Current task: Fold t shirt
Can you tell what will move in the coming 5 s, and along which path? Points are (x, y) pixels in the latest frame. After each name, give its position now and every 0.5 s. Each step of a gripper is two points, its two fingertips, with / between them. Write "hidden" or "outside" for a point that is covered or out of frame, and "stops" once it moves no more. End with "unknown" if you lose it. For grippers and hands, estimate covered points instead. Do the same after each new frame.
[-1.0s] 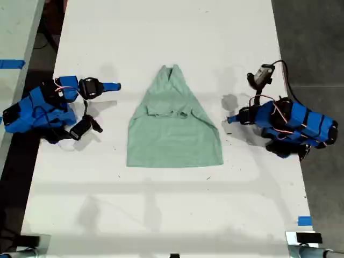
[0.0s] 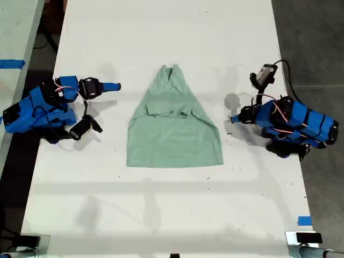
robot's right gripper: (233, 120)/(233, 120) (227, 134)/(224, 134) (221, 142)/(211, 142) (218, 135)/(217, 135) (186, 136)/(185, 137) (194, 128)/(181, 133) (228, 127)/(227, 127) stops

